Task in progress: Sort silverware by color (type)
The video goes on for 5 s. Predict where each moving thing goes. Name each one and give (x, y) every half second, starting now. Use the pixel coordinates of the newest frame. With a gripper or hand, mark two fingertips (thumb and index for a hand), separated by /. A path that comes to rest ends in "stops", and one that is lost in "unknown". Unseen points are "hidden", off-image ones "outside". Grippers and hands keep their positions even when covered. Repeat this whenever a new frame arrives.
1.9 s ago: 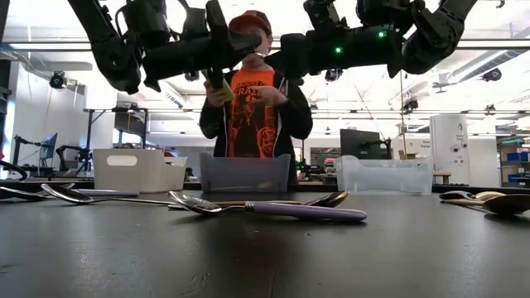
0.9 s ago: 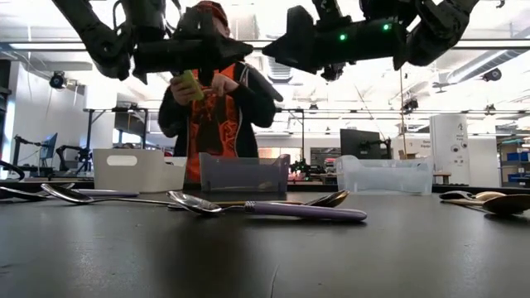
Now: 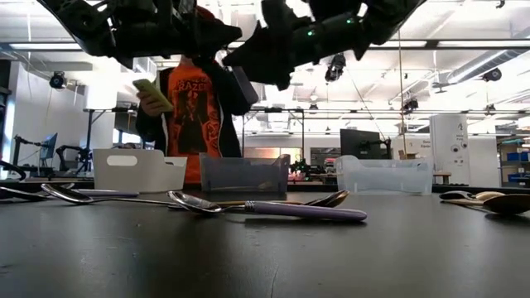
purple-handled spoon: (235, 66) (234, 66) (238, 68) (244, 72) (255, 50) (253, 51) (248, 58) (218, 80) (166, 111) (154, 142) (147, 159)
green smartphone: (153, 96) (159, 104) (177, 102) (190, 100) (196, 101) (208, 118) (212, 128) (207, 122) (208, 115) (214, 112) (217, 109)
left gripper: (242, 31)/(241, 35) (242, 29)/(241, 33) (239, 23)/(241, 34) (234, 21)/(238, 37) (231, 37)/(234, 54) (249, 44)/(250, 57) (259, 50)/(259, 59) (230, 70)/(231, 72) (178, 109)/(181, 106) (171, 145)/(174, 142) (165, 161)/(168, 159)
right gripper: (222, 61)/(235, 73) (214, 72)/(225, 78) (221, 77)/(228, 81) (232, 84)/(234, 88) (237, 61)/(238, 65) (233, 61)/(235, 65) (231, 60)/(234, 65) (233, 65)/(240, 72) (240, 76)/(251, 85) (241, 82)/(252, 90) (241, 84)/(253, 93)
hand on the left: (140, 94)/(154, 97) (147, 103)/(158, 104) (168, 99)/(179, 102) (177, 94)/(191, 100) (183, 98)/(194, 104) (197, 111)/(208, 119) (202, 118)/(210, 127) (195, 114)/(202, 123) (201, 112)/(210, 121) (206, 108)/(215, 116) (208, 106)/(216, 113)
hand on the right: (197, 58)/(190, 52) (184, 66)/(172, 60) (197, 79)/(183, 83) (205, 88)/(190, 102) (207, 98)/(193, 106) (211, 113)/(208, 120) (212, 122)/(213, 130) (207, 119)/(205, 127) (209, 113)/(209, 122) (213, 105)/(214, 117) (214, 101)/(215, 115)

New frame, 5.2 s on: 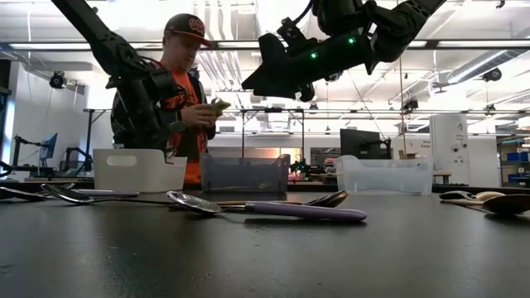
green smartphone: (217, 108) (211, 108) (209, 107) (207, 106) (197, 111) (184, 117) (171, 123) (191, 120) (220, 119) (264, 121) (307, 122)
left gripper: (162, 162)/(166, 161) (160, 162)/(163, 161) (154, 164)/(164, 160) (149, 165)/(165, 159) (165, 145)/(179, 139) (188, 119)/(196, 114) (210, 94)/(214, 89) (217, 75)/(219, 71) (218, 57)/(220, 53) (211, 39)/(213, 35) (204, 21)/(204, 16)
right gripper: (241, 84)/(253, 93) (241, 84)/(253, 93) (241, 84)/(253, 92) (241, 84)/(253, 92) (249, 90)/(262, 99) (260, 97)/(273, 107) (270, 105)/(284, 116) (285, 104)/(295, 116) (283, 96)/(292, 110) (257, 79)/(269, 93) (223, 69)/(238, 82)
hand on the right: (214, 100)/(214, 114) (209, 99)/(210, 113) (206, 99)/(209, 111) (203, 99)/(207, 110) (191, 103)/(198, 114) (176, 110)/(186, 119) (161, 116)/(174, 124) (183, 116)/(194, 123) (215, 117)/(223, 122) (259, 118)/(268, 123) (301, 119)/(310, 124)

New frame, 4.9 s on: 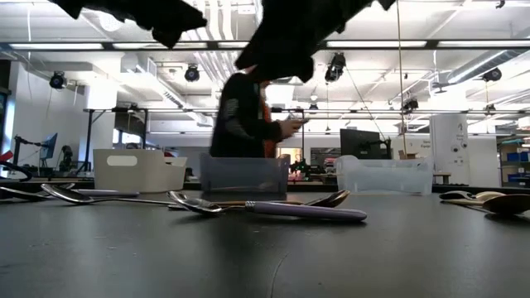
silver spoon: (108, 198) (108, 198) (108, 198) (108, 198) (108, 198) (108, 198) (136, 175) (172, 147) (213, 123) (274, 116) (321, 118)
green smartphone: (300, 123) (328, 122) hidden hidden hidden hidden hidden hidden hidden hidden hidden
left gripper: (206, 25)/(207, 20) (195, 11)/(196, 6) outside outside outside outside outside outside outside outside outside
right gripper: (235, 66)/(251, 79) (178, 87)/(194, 98) (139, 137)/(157, 140) (108, 185)/(128, 186) (108, 193)/(123, 194) (109, 201)/(118, 202) (139, 178)/(146, 179) (176, 148)/(182, 149) (216, 122)/(221, 123) (270, 117)/(274, 118) (312, 120)/(316, 121)
hand on the right: (294, 119)/(303, 124) (328, 113)/(336, 116) (364, 89)/(368, 86) (409, 102)/(416, 101) outside outside outside outside outside outside outside

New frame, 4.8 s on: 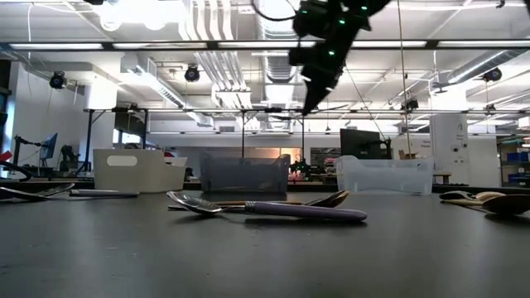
silver spoon: (310, 113) (338, 126) (366, 140) (394, 153) (387, 159) (384, 165) (388, 173) (388, 173) (388, 173) (387, 175) (387, 185)
right gripper: (301, 114)/(306, 115) (327, 129)/(331, 130) (353, 145)/(357, 145) (378, 160)/(383, 160) (374, 163)/(378, 163) (372, 169)/(376, 169) (373, 179)/(378, 179) (373, 179)/(378, 179) (373, 179)/(378, 179) (373, 178)/(378, 179) (369, 170)/(374, 172)

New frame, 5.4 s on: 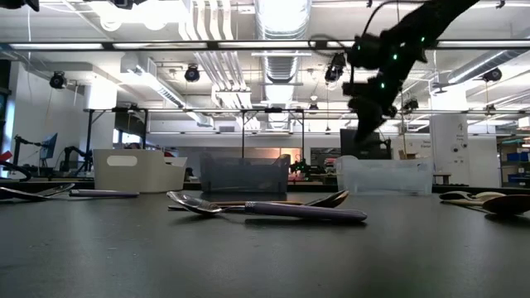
gold spoon: (480, 197) (480, 197) (480, 197) (480, 197) (480, 197) (480, 197) (480, 197) (480, 197) (482, 197) (477, 189) (435, 156)
right gripper: (354, 142)/(359, 143) (332, 112)/(336, 115) (330, 106)/(335, 111) (367, 133)/(372, 135) (445, 156)/(454, 156) (462, 182)/(470, 181) (449, 193)/(456, 194) (454, 199)/(472, 199) (456, 199)/(469, 199) (447, 189)/(454, 189) (405, 149)/(411, 150)

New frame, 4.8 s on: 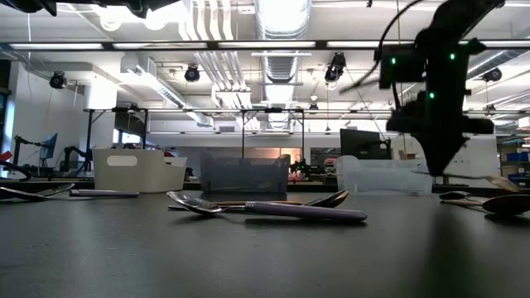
gold spoon: (467, 178) (386, 122) (305, 67) (273, 17) (263, 5) (256, 13) (259, 22) (244, 22) (228, 23) (222, 23) (221, 22)
left gripper: outside outside outside outside outside (258, 0)/(277, 10) (265, 0)/(270, 4) (247, 3)/(250, 7) (229, 6)/(231, 10) (222, 5)/(222, 10) (221, 4)/(222, 9)
right gripper: (432, 175)/(439, 175) (364, 110)/(368, 113) (295, 45)/(298, 50) (274, 0)/(275, 0) (263, 0)/(265, 0) (253, 0)/(254, 0) (252, 0)/(254, 0) (252, 8)/(256, 16) (253, 17)/(258, 31) (234, 28)/(241, 44) (209, 35)/(220, 50)

